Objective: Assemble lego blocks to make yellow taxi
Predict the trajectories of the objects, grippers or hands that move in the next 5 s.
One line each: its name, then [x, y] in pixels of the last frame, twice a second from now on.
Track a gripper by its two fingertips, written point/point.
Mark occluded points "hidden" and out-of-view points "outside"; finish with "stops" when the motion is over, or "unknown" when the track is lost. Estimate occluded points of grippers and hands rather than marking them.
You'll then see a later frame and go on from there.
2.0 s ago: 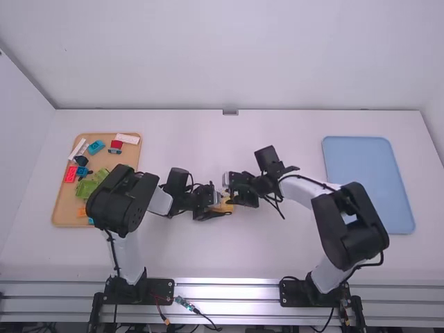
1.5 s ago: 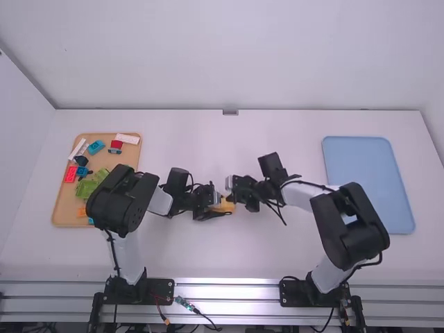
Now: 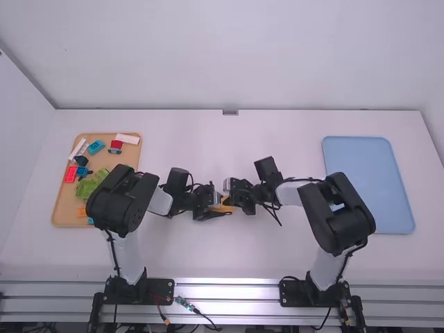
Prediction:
robot's left gripper: [223, 198]/[224, 213] [222, 198]/[223, 213] [222, 198]/[223, 213] [223, 198]/[224, 214] [223, 198]/[224, 214] [223, 195]/[224, 216] [221, 195]/[223, 220] [198, 176]/[207, 201] [149, 159]/[174, 167] [146, 168]/[170, 165] [95, 193]/[112, 168]
robot's right gripper: [224, 203]/[224, 203] [223, 203]/[223, 203] [223, 204]/[223, 204] [225, 201]/[225, 201] [238, 182]/[240, 174] [242, 190]/[251, 166] stops

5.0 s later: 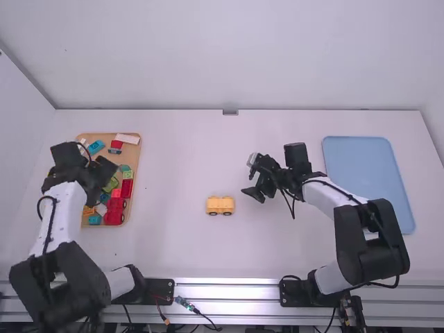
robot's left gripper: [95, 193]/[112, 168] [75, 211]/[81, 183] [76, 219]/[78, 194] [81, 224]/[82, 197] [82, 224]/[83, 197] [80, 224]/[82, 198] [75, 218]/[77, 194] [69, 219]/[72, 193] [72, 223]/[73, 204] [73, 222]/[75, 202] [77, 218]/[79, 202]

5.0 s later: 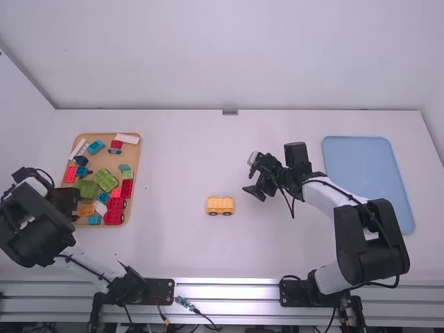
orange-yellow lego brick: [86, 211] [86, 210] [87, 209] [84, 202] [86, 190] [124, 154] [193, 152] [212, 158] [218, 163] [221, 166] [221, 167]
robot's left gripper: [77, 218]/[79, 202] [82, 217]/[84, 203] [83, 214]/[84, 206] [85, 211]/[86, 203] [76, 196]/[77, 188] [115, 149]/[119, 144] [196, 142]/[201, 144] [215, 149]/[218, 153] [223, 154]/[225, 159] stops
robot's right gripper: [243, 188]/[253, 164] [243, 188]/[253, 164] [243, 188]/[253, 164] [243, 188]/[253, 164] [239, 182]/[251, 160] [230, 171]/[236, 151] [224, 185]/[218, 164] [222, 186]/[216, 166] [218, 179]/[216, 166] [221, 177]/[218, 165] [221, 175]/[219, 167]

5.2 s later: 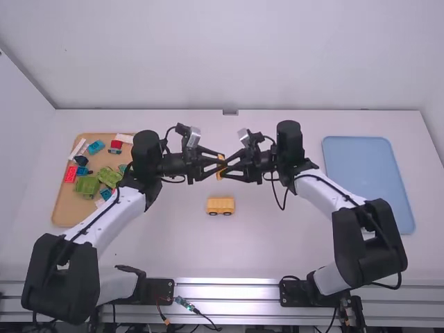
orange-yellow lego brick: [221, 167] [221, 168] [242, 184] [260, 198] [262, 198] stops
robot's left gripper: [224, 157]/[225, 162] [220, 149]/[228, 166] [186, 145]/[197, 149] [177, 144]/[189, 152] [177, 145]/[189, 154] [177, 145]/[189, 156] [180, 155]/[192, 172] [209, 178]/[210, 207] [216, 191]/[216, 219] stops
robot's right gripper: [221, 173]/[220, 168] [221, 173]/[220, 168] [245, 173]/[249, 171] [259, 205]/[262, 199] [260, 206]/[265, 195] [256, 210]/[264, 185] [263, 192]/[272, 164] [263, 207]/[271, 181] [263, 207]/[269, 182] [261, 205]/[264, 185] [261, 202]/[264, 187]

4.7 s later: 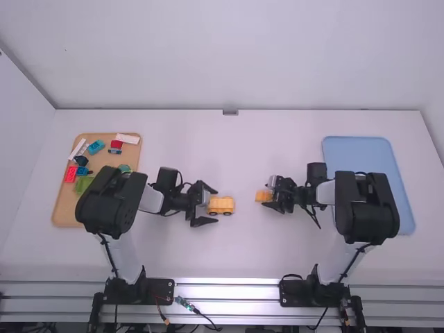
orange-yellow lego brick: [264, 197] [264, 197] [264, 197] [264, 197] [264, 197] [264, 197] [262, 198] [252, 200] [243, 200] [237, 199] [236, 199]
robot's left gripper: [218, 193]/[218, 220] [218, 194]/[218, 220] [218, 192]/[218, 218] [218, 192]/[219, 218] [218, 192]/[219, 218] [218, 192]/[218, 218] [219, 192]/[219, 218] [224, 195]/[224, 217] [224, 198]/[224, 213] stops
robot's right gripper: [262, 203]/[265, 186] [261, 203]/[264, 188] [263, 204]/[266, 192] [263, 203]/[265, 191] [263, 202]/[265, 192] [264, 201]/[265, 194] [263, 203]/[264, 196] [253, 203]/[253, 195] [244, 200]/[243, 192] [238, 203]/[237, 196] [237, 204]/[237, 196]

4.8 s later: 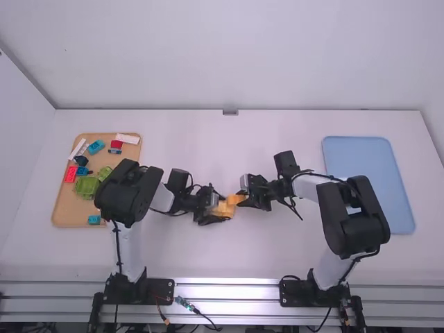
orange-yellow lego brick: [237, 199] [236, 199] [231, 201] [227, 200] stops
robot's right gripper: [237, 203]/[237, 196] [237, 203]/[237, 195] [230, 205]/[230, 198] [226, 205]/[226, 197] [225, 204]/[225, 196] [223, 203]/[223, 196] [223, 203]/[222, 196] [221, 204]/[221, 196] [222, 206]/[222, 198] [221, 205]/[221, 198] [217, 208]/[217, 200]

